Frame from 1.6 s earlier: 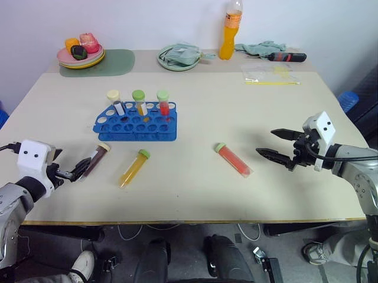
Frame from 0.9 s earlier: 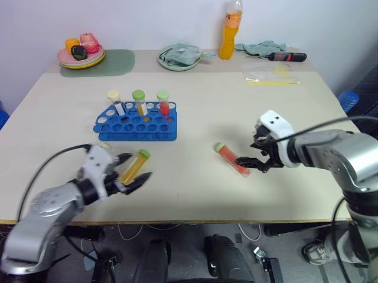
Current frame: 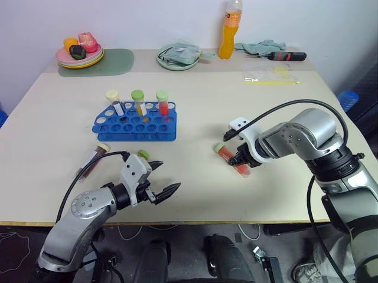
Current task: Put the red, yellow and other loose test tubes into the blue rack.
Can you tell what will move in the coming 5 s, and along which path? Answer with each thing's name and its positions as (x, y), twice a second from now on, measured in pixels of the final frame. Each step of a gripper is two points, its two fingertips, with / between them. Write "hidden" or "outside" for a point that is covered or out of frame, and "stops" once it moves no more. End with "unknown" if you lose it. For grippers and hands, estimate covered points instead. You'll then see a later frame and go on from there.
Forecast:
red test tube with pale green cap: (233, 160) (194, 131) (156, 103) (156, 109) (154, 109) (153, 110) (148, 114) (144, 119) stops
left gripper: (164, 162)/(181, 183) (140, 152)/(162, 167) (117, 141)/(143, 150) (115, 142)/(141, 152) (117, 140)/(143, 150) (117, 142)/(143, 151) (115, 144)/(141, 153) (113, 144)/(138, 155) (109, 147)/(135, 157) (109, 149)/(134, 159) (110, 151)/(135, 160)
right gripper: (237, 153)/(228, 162) (199, 127)/(189, 134) (162, 101)/(150, 106) (162, 107)/(150, 112) (159, 108)/(148, 112) (159, 107)/(145, 115) (159, 103)/(140, 118) (157, 103)/(137, 122) (159, 108)/(143, 128) (161, 112)/(149, 130) (161, 117)/(150, 128)

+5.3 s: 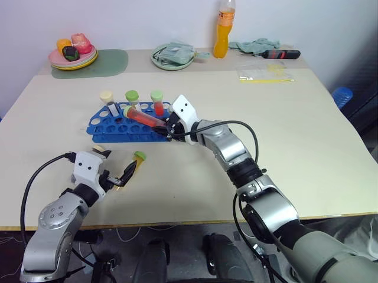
red test tube with pale green cap: (144, 119) (176, 140) (200, 158) (200, 160) (200, 159) (191, 141) (167, 107) (154, 103) (152, 110) stops
left gripper: (112, 150)/(136, 160) (116, 148)/(141, 158) (120, 147)/(145, 157) (124, 147)/(148, 157) (124, 151)/(148, 160) (123, 150)/(147, 160) (123, 146)/(147, 156) (121, 144)/(145, 154) (120, 145)/(145, 155) (119, 146)/(144, 156) (118, 148)/(142, 159)
right gripper: (162, 120)/(152, 129) (193, 137)/(183, 152) (221, 147)/(214, 168) (203, 146)/(196, 169) (196, 148)/(189, 163) (189, 133)/(180, 140) (169, 95)/(156, 99) (157, 90)/(144, 94) (154, 98)/(142, 103) (152, 98)/(140, 103) (150, 98)/(137, 103)

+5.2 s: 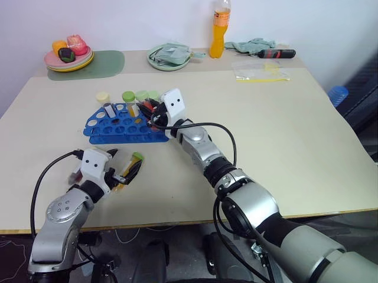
red test tube with pale green cap: (149, 110) (154, 115) (155, 116) (159, 122) (162, 127) (165, 128) (167, 130) (167, 130) (167, 130) (172, 130) (172, 130)
yellow test tube with green cap: (128, 172) (128, 172) (128, 172) (128, 172) (129, 171) (130, 171) (132, 170) (131, 171) (125, 165) (124, 123) (137, 120)
blue test tube rack: (128, 124) (132, 127) (133, 128) (134, 129) (136, 130) (138, 130) (139, 129) (139, 129) (139, 129) (144, 129) (144, 129)
left gripper: (118, 149)/(142, 160) (119, 142)/(145, 152) (122, 138)/(146, 148) (121, 142)/(146, 153) (119, 147)/(143, 158) (114, 151)/(136, 165) (113, 156)/(133, 171) (124, 162)/(141, 173) (123, 156)/(135, 161) (118, 112)/(135, 117) (131, 110)/(146, 113)
right gripper: (149, 98)/(136, 103) (155, 104)/(142, 110) (156, 104)/(144, 110) (162, 112)/(149, 117) (171, 125)/(160, 134) (183, 143)/(180, 164) (194, 158)/(196, 189) (194, 164)/(196, 195) (193, 159)/(192, 188) (192, 149)/(184, 173) (195, 147)/(184, 168)

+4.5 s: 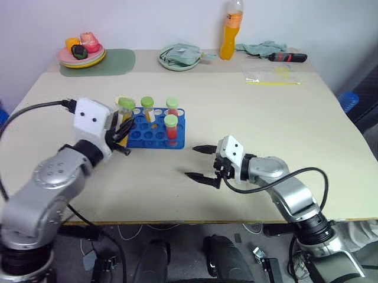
yellow test tube with green cap: (124, 123) (137, 120) (150, 117) (150, 117) (150, 119) (148, 122) (145, 126) (144, 128) (141, 129) (138, 129) (148, 127)
dark brown test tube with cream cap: hidden hidden (94, 161) (94, 161) (94, 161) (94, 161) (93, 161) hidden hidden (77, 170) (66, 101)
left gripper: (118, 112)/(135, 117) (131, 110)/(146, 113) (144, 108)/(158, 110) (144, 109)/(157, 111) (145, 111)/(158, 114) (132, 107)/(153, 110) (117, 102)/(147, 107) (90, 106)/(120, 111) (82, 131)/(104, 137) (74, 156)/(88, 163) (55, 99)/(75, 98)
right gripper: (192, 149)/(184, 173) (195, 147)/(184, 168) (198, 144)/(184, 163) (198, 144)/(184, 164) (198, 144)/(184, 163) (199, 142)/(184, 161) (200, 140)/(185, 158) (199, 138)/(185, 157) (197, 139)/(183, 159) (194, 140)/(181, 161) (192, 139)/(179, 159)

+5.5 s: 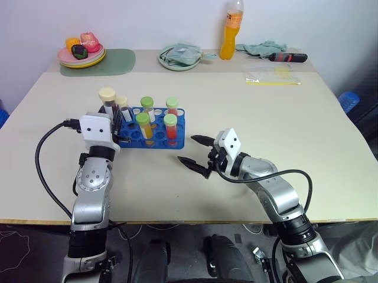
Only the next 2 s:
dark brown test tube with cream cap: (112, 110) (122, 116) (122, 117) (121, 122) (120, 129)
left gripper: (103, 106)/(118, 108) (115, 111)/(128, 110) (113, 113)/(126, 113) (110, 115)/(130, 117) (106, 117)/(136, 121)

